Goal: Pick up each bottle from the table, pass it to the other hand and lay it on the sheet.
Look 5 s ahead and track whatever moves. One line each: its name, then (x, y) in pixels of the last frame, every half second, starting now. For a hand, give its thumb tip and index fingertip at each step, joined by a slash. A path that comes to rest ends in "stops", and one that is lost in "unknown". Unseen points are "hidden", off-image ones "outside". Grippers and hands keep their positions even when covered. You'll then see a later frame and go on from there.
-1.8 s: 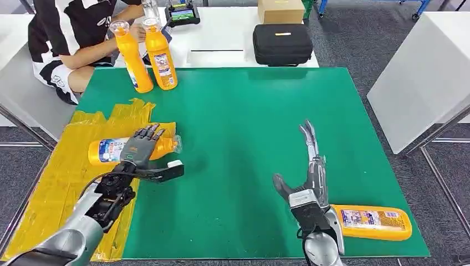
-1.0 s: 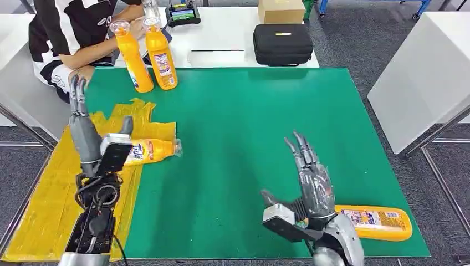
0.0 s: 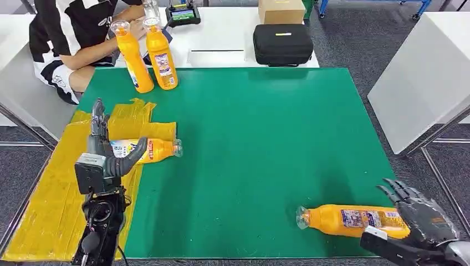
orange juice bottle: (134, 151) (134, 151) (134, 151) (134, 151) (127, 134) (116, 106) (104, 77) (100, 66) stops
orange juice bottle: (356, 221) (356, 221) (356, 223) (357, 222) (346, 208) (326, 182) (307, 156) (283, 138) (252, 139) (230, 148) (209, 155)
left robot hand: (144, 139)/(101, 99) (147, 138)/(103, 100) (150, 137)/(108, 99) (153, 138)/(113, 102) (161, 142)/(123, 103) (174, 148)/(140, 106) (186, 154)/(156, 108) (202, 159)/(185, 113) (209, 162)/(211, 121) (211, 163)/(209, 127) (216, 167)/(206, 129)
right robot hand: (369, 229)/(377, 186) (366, 223)/(374, 189) (363, 227)/(371, 197) (363, 232)/(372, 207) (351, 219)/(362, 197) (329, 197)/(344, 176) (308, 174)/(325, 155) (285, 158)/(301, 139) (256, 160)/(270, 138) (237, 170)/(248, 144) (218, 181)/(228, 153)
human hand on the left: (141, 21)/(149, 27) (140, 20)/(149, 26) (126, 19)/(135, 25) (91, 75)/(95, 92) (96, 115)/(89, 132) (84, 94)/(77, 108) (72, 72)/(66, 85) (54, 58)/(40, 78) (85, 80)/(78, 103) (71, 82)/(68, 103) (62, 76)/(57, 95)

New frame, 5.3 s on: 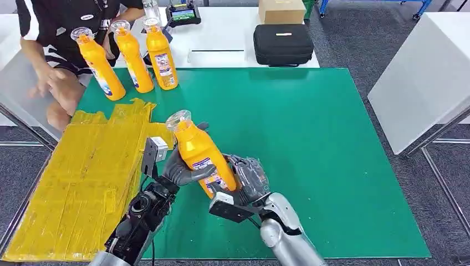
orange juice bottle: (203, 157) (202, 160) (199, 161) (192, 160) (166, 148) (131, 129) (57, 88) (147, 137) (149, 149) (142, 155) (130, 169)
left robot hand: (215, 168)/(207, 124) (213, 162)/(211, 129) (207, 156)/(203, 131) (198, 149)/(190, 129) (180, 139)/(153, 124) (141, 144)/(150, 103) (79, 96)/(79, 51) (170, 144)/(179, 118) (173, 155)/(181, 132) (164, 159)/(172, 134) (152, 170)/(158, 147)
right robot hand: (212, 184)/(222, 156) (207, 188)/(219, 159) (207, 188)/(217, 159) (217, 181)/(230, 142) (240, 174)/(258, 121) (261, 170)/(284, 108) (264, 168)/(285, 102) (261, 170)/(279, 104) (257, 172)/(272, 111) (254, 175)/(269, 114) (250, 177)/(264, 118)
human hand on the left: (65, 76)/(54, 93) (74, 112)/(62, 138) (72, 105)/(66, 127) (74, 108)/(68, 126) (64, 111)/(63, 130) (74, 112)/(68, 130) outside (78, 109)/(76, 119) stops

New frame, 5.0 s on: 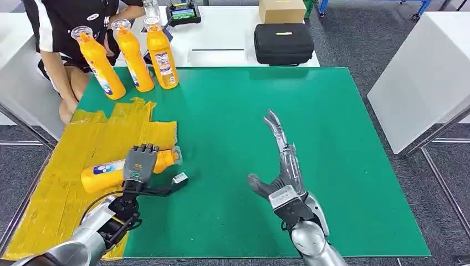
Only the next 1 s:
left robot hand: (152, 170)/(158, 147) (154, 171)/(161, 149) (162, 177)/(171, 157)

